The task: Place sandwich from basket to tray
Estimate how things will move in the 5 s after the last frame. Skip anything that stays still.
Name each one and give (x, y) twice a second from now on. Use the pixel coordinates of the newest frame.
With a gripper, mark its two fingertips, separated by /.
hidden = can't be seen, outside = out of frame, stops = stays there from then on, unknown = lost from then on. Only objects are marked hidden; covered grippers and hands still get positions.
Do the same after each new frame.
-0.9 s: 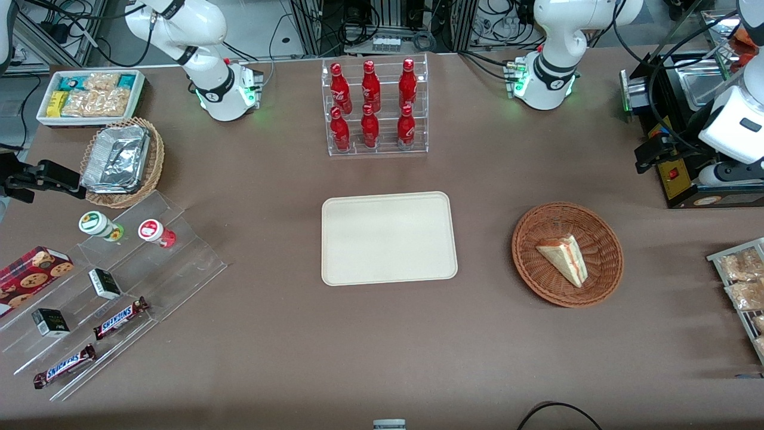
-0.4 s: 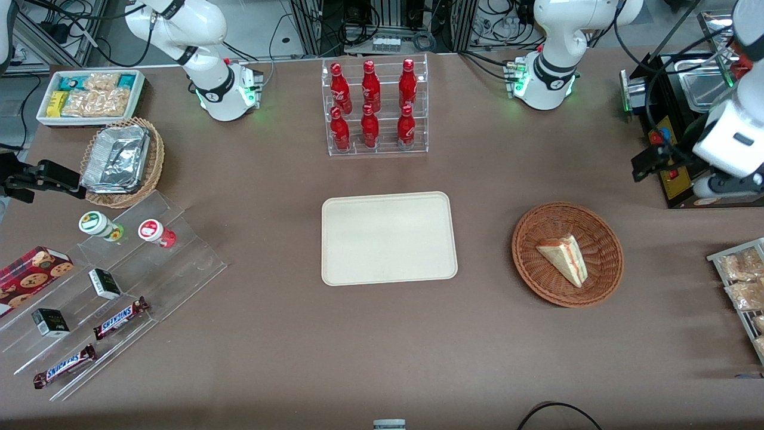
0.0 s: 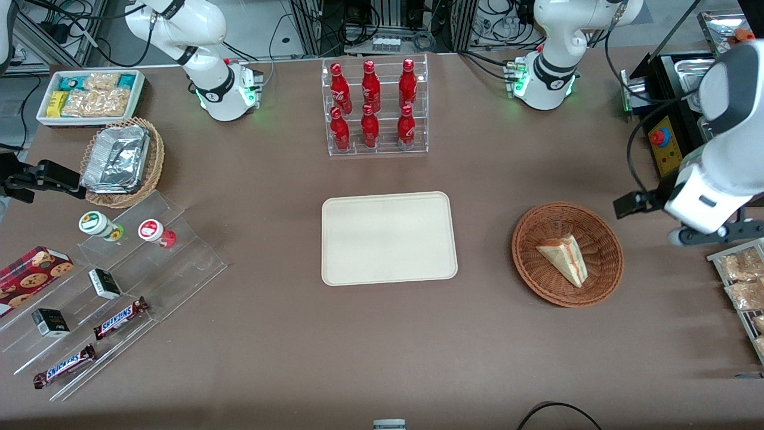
triangular sandwich: (565, 258) (565, 258) (565, 258) (565, 258) (565, 258) (565, 258) (574, 258) (512, 251) (443, 244) (400, 238) (389, 236)
gripper: (619, 214)/(665, 208) (594, 245)/(630, 230) (572, 255)/(600, 236) (560, 255)/(586, 237) (555, 255)/(580, 237) (557, 254)/(572, 244) (574, 247)/(579, 244) (520, 237)/(525, 234) (437, 226)/(444, 225) (392, 223)/(397, 223) (386, 221)/(391, 221)

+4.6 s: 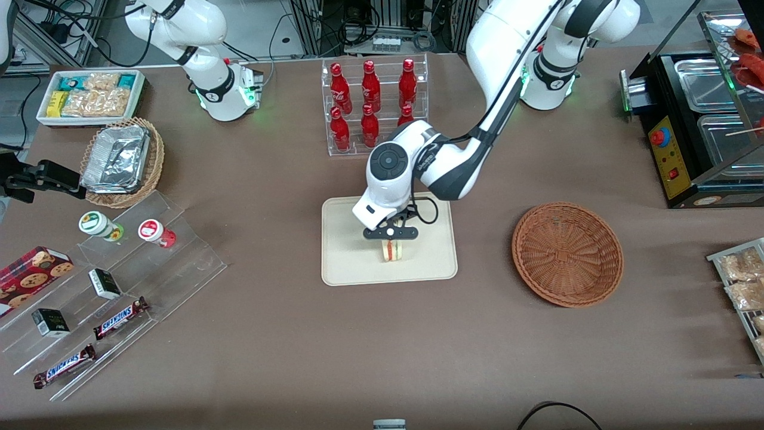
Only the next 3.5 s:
gripper: (388, 222)/(394, 222) (385, 220)/(391, 220) (373, 223)/(402, 222) (430, 224)/(469, 216) (522, 216)/(565, 206) (580, 206)/(626, 197) (615, 186)/(662, 181) (633, 176)/(683, 172)

